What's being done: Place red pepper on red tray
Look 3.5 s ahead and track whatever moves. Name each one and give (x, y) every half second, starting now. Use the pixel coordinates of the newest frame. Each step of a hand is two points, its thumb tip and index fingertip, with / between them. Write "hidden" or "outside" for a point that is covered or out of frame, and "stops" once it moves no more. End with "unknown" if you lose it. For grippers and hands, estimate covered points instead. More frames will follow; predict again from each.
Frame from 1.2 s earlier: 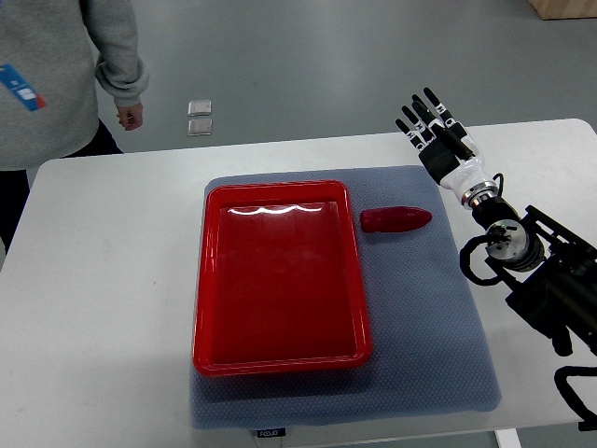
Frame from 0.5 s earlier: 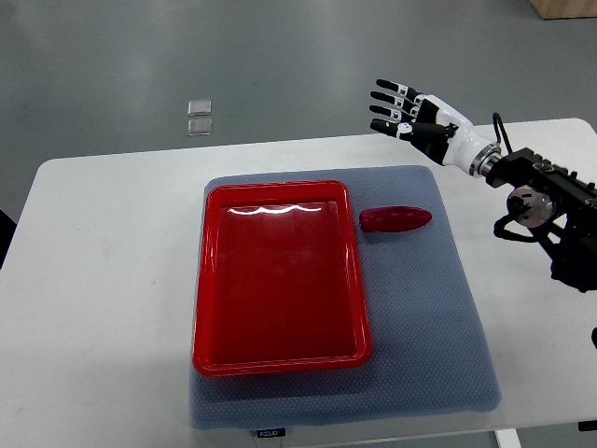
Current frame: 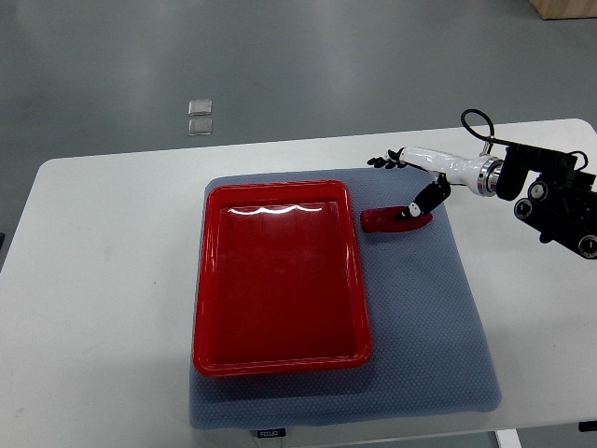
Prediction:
red pepper: (395, 219) (395, 219) (379, 202) (364, 186) (338, 187) (297, 214) (264, 236) (264, 236)
black and white robot hand: (398, 217)/(375, 165) (395, 239)/(376, 188) (380, 221)/(363, 180) (366, 202)/(349, 172) (344, 203)/(325, 173) (313, 233)/(285, 187) (304, 231)/(277, 176) (382, 109)/(390, 68)

